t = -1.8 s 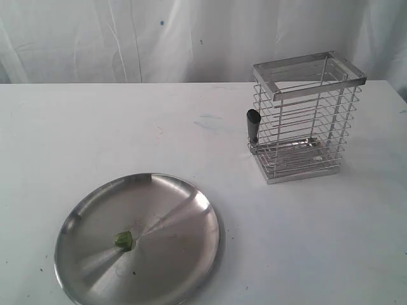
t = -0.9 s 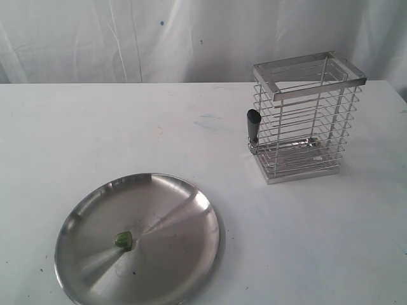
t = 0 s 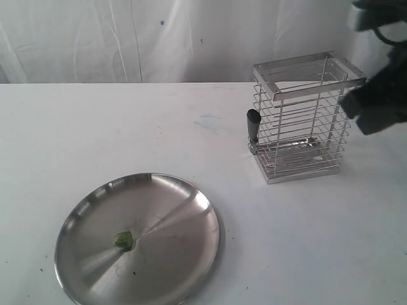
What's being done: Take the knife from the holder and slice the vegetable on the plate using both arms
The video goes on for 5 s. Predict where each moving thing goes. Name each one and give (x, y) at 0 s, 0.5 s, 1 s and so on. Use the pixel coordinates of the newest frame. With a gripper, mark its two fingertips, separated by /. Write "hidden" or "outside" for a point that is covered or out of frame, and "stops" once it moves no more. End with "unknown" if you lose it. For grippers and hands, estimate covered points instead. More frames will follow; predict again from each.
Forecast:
black knife: (254, 132) (254, 132) (254, 132) (254, 132) (254, 132) (254, 132) (255, 132) (260, 112) (266, 88) (227, 100) (191, 137)
right gripper: (343, 108)/(364, 130) (163, 149)/(211, 156) (142, 102)/(195, 105) (172, 75)/(219, 81) (189, 105)/(223, 113) (201, 131)/(234, 136) (210, 131)/(251, 131) (218, 104)/(263, 104) (226, 72)/(272, 73) (204, 68)/(247, 84) (193, 108)/(224, 119)

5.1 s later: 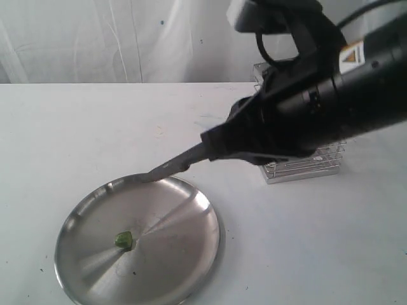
black knife: (195, 155) (191, 224) (181, 189) (185, 163) (183, 147) (179, 135) (186, 112) (184, 117) (181, 129) (179, 135) (182, 121)
left gripper: outside outside outside (48, 175)/(46, 168) (68, 163)/(66, 156) (93, 147)/(92, 140) (102, 172)/(100, 166) (16, 145)/(29, 122) (16, 95)/(22, 82) (23, 71)/(23, 65) (119, 135)/(118, 128)
right gripper: (206, 145)/(228, 137) (225, 227)/(240, 210) (212, 192)/(228, 178) (204, 169)/(222, 158) (191, 153)/(213, 146) (176, 138)/(203, 135) (180, 118)/(205, 116) (179, 124)/(203, 121) (177, 136)/(202, 131) (175, 143)/(201, 137) (175, 132)/(200, 126)

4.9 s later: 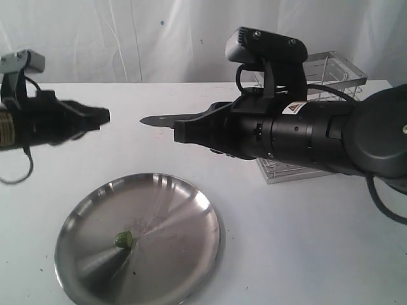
black knife: (182, 121) (179, 122) (178, 131) (175, 138) (169, 139) (169, 140) (168, 147) (165, 176) (155, 202) (139, 216) (125, 241)
left gripper: (109, 119)/(108, 112) (160, 199)/(159, 192) (171, 179)/(169, 172) (180, 164)/(177, 156) (180, 165)/(177, 157) (179, 178)/(177, 169) (170, 185)/(168, 175) (124, 170)/(120, 163) (85, 161)/(79, 153) (68, 159)/(67, 152) (69, 159)/(69, 152)
right gripper: (176, 132)/(201, 126) (172, 132)/(198, 126) (171, 141)/(197, 134) (169, 152)/(195, 143) (167, 167)/(193, 157) (163, 181)/(191, 171) (161, 197)/(189, 188) (164, 222)/(189, 213) (147, 241)/(179, 242) (91, 271)/(145, 264) outside

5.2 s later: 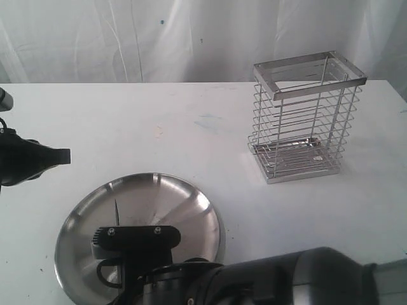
black knife: (119, 251) (126, 252) (125, 252) (123, 254) (125, 254) (125, 254) (126, 256) (130, 256) stops
left gripper: (70, 159)/(69, 152) (79, 165)/(79, 156) (93, 178)/(92, 171) (103, 183)/(102, 176) (114, 189)/(113, 182) (128, 204)/(127, 197) (123, 214)/(122, 206) (126, 221)/(124, 214) (126, 194)/(125, 187) (136, 206)/(135, 200) (134, 216)/(134, 209)

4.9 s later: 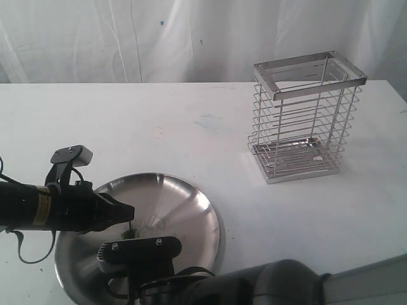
black knife: (132, 256) (133, 257) (133, 262) (142, 264) (147, 259) (158, 246) (158, 245) (159, 239) (152, 218) (133, 184) (128, 175)
round steel plate: (137, 241) (137, 241) (137, 242) (139, 249) stops
green cucumber piece: (130, 238) (130, 239) (130, 244) (128, 256) (128, 256) hidden hidden hidden (128, 256) stops
thin cucumber slice: hidden hidden (137, 242) (144, 246) (146, 237) (149, 213) (151, 216) (153, 218) hidden (121, 126) (124, 134)
left gripper: (134, 216)/(134, 209) (134, 216)/(133, 208) (133, 217)/(131, 209) (142, 206)/(141, 199) (146, 191)/(146, 184) (145, 197)/(145, 190) (155, 203)/(155, 196) (160, 184)/(161, 175) (135, 164)/(132, 152) (122, 172)/(119, 163) (118, 176)/(115, 168)
right gripper: outside outside outside outside outside outside outside outside (93, 280)/(151, 275) (81, 224)/(133, 233) (81, 204)/(128, 218)

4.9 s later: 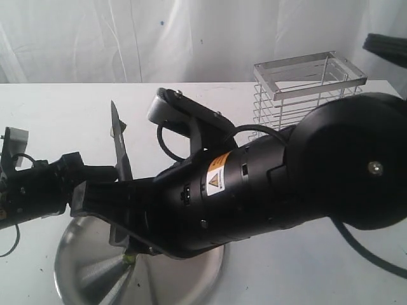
black knife: (123, 170) (141, 186) (150, 199) (134, 205) (130, 209) (145, 193) (149, 210) (132, 263) (123, 259) (124, 270) (126, 270)
thin cucumber slice: (120, 128) (137, 149) (146, 165) (131, 171) (127, 173) (120, 200) (114, 220) stops
left gripper: (118, 176)/(115, 168) (119, 176)/(116, 169) (121, 180)/(119, 172) (122, 182)/(120, 175) (121, 184)/(120, 177) (118, 187)/(116, 179) (97, 186)/(92, 176) (56, 180)/(47, 165) (50, 175)/(43, 159) (54, 171)/(44, 157) (56, 170)/(44, 157)
right gripper: (75, 200)/(123, 215) (97, 213)/(142, 225) (107, 222)/(151, 234) (93, 223)/(136, 237) (88, 227)/(131, 241) (107, 217)/(148, 228) (122, 209)/(160, 217) outside outside outside outside

